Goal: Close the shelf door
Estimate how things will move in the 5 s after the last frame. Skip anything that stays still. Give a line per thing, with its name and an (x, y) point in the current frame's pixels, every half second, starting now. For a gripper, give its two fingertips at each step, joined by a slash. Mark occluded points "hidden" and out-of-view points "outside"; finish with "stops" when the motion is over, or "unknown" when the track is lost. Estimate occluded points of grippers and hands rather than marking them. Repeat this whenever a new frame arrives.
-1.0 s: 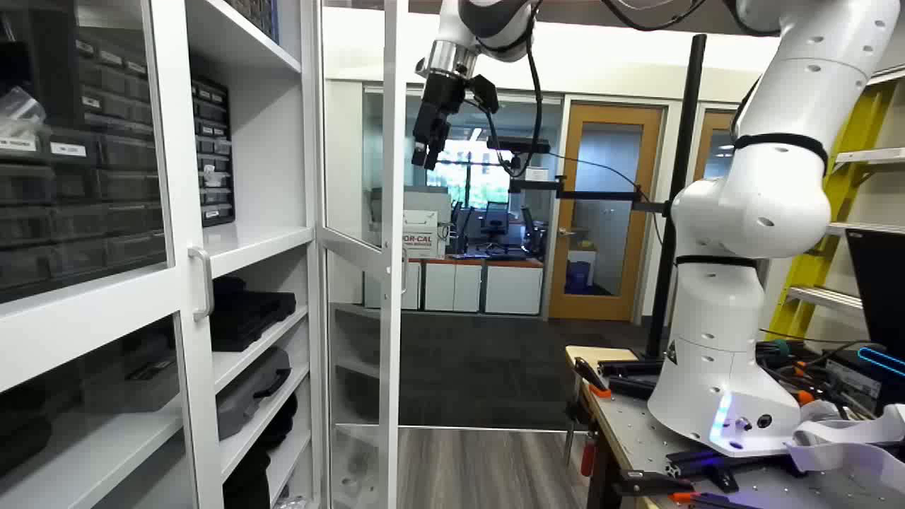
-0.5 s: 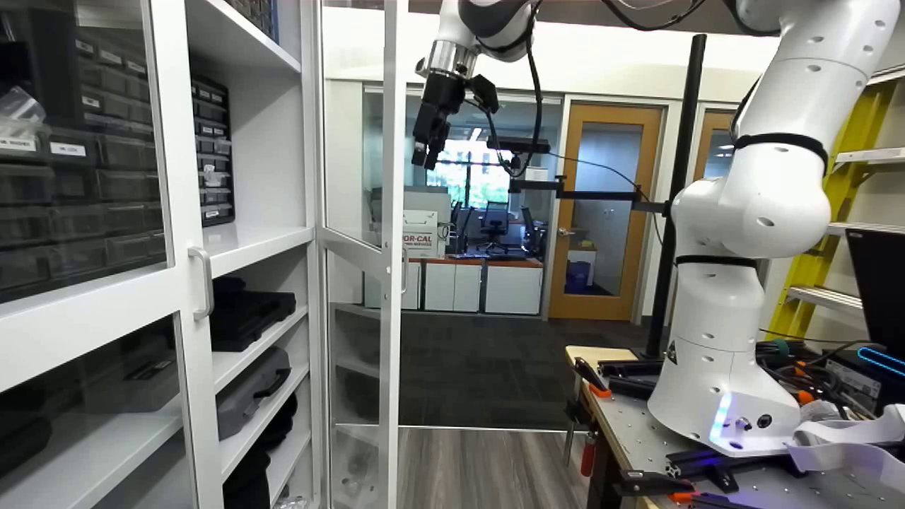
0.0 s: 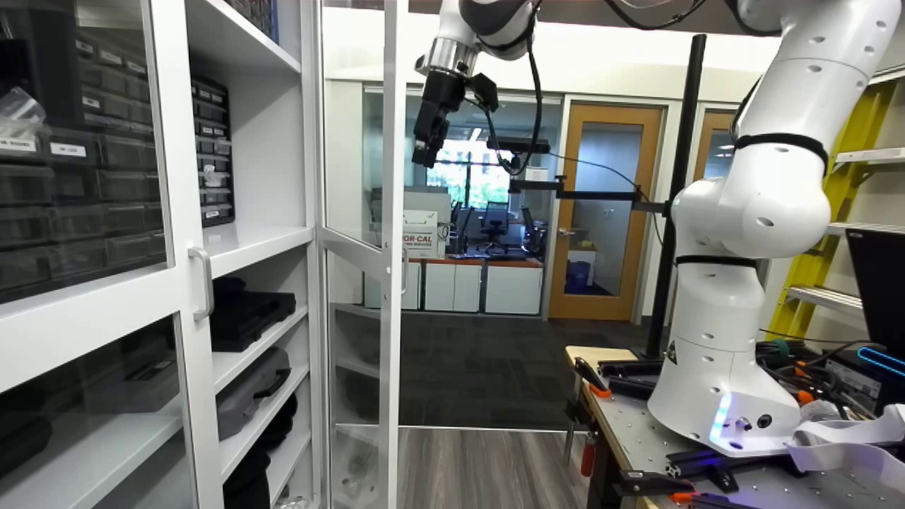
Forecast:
gripper: (428, 167)/(418, 163) (431, 156)/(428, 147) (437, 178)/(440, 169) (435, 191)/(446, 186) (433, 198)/(444, 195) (432, 202)/(444, 199) (424, 214)/(439, 213) (416, 222)/(433, 222) (412, 231)/(430, 233) (409, 246)/(429, 249) (404, 259)/(420, 261)

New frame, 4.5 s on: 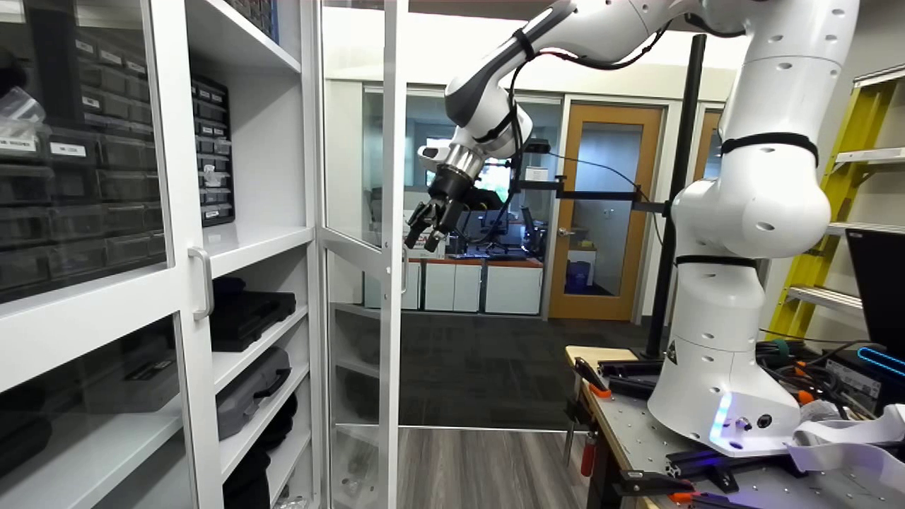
white-framed glass cabinet door: (362, 255) (363, 255) (363, 255) (362, 255) (355, 255) (337, 255) (309, 255) (283, 255) (268, 255) stops
gripper: (409, 247)/(428, 250) (404, 259)/(419, 262) (406, 261)/(411, 262) (406, 261)/(410, 262) (395, 262)/(398, 263) (368, 263)/(370, 265) (324, 264)/(325, 266) (277, 264)/(276, 266) (236, 263)/(234, 266) stops

